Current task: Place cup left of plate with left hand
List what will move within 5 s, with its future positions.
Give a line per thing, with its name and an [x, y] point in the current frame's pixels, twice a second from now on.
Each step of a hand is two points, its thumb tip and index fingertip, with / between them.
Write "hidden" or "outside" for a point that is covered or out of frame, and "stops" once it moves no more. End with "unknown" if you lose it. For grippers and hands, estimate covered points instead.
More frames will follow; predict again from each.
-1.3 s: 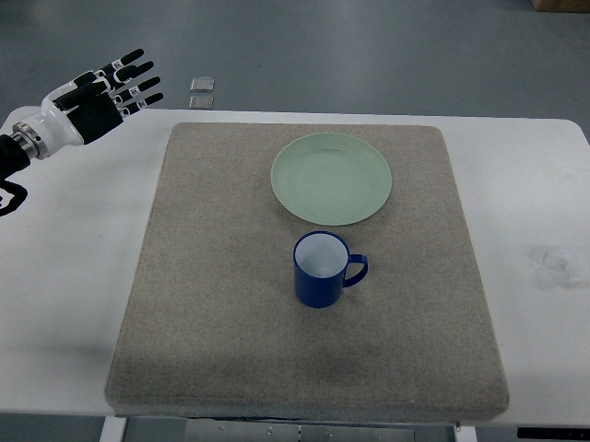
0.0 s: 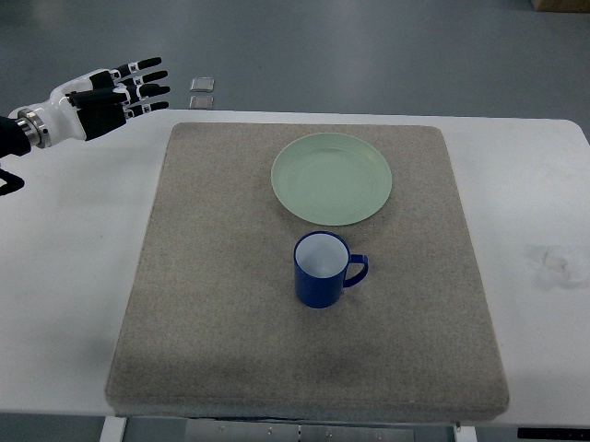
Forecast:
black and white robot hand: [157, 88]/[160, 60] [187, 146]/[197, 104] [218, 200]/[232, 146] [248, 241]/[265, 176] [263, 267]/[285, 197] [282, 279]/[308, 208] [305, 290]/[333, 218] [315, 297]/[344, 223] [320, 301]/[350, 228] [322, 299]/[351, 236] [326, 285]/[353, 234]

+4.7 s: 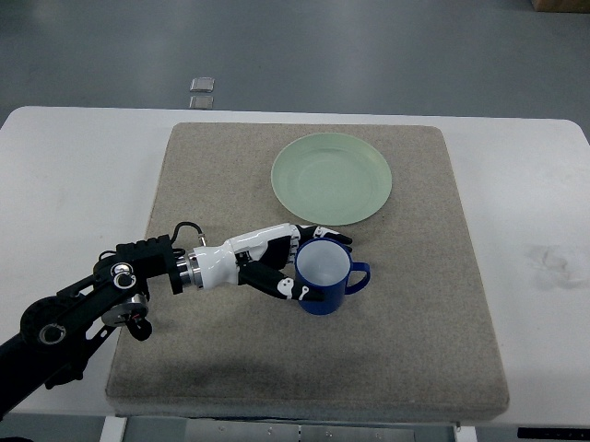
blue mug with white interior: [326, 275] [327, 262] [281, 179] [210, 127] [177, 132] [183, 146] [182, 150] [181, 154] stops
black and white robot hand: [324, 297]/[351, 241] [327, 275]/[354, 227] [282, 190]/[303, 138] [217, 132]/[223, 85] [187, 128]/[179, 92] [195, 141]/[183, 105] [177, 132]/[162, 87] [159, 122]/[141, 70] [124, 90]/[111, 40] [98, 53]/[101, 22] [100, 41]/[115, 25]

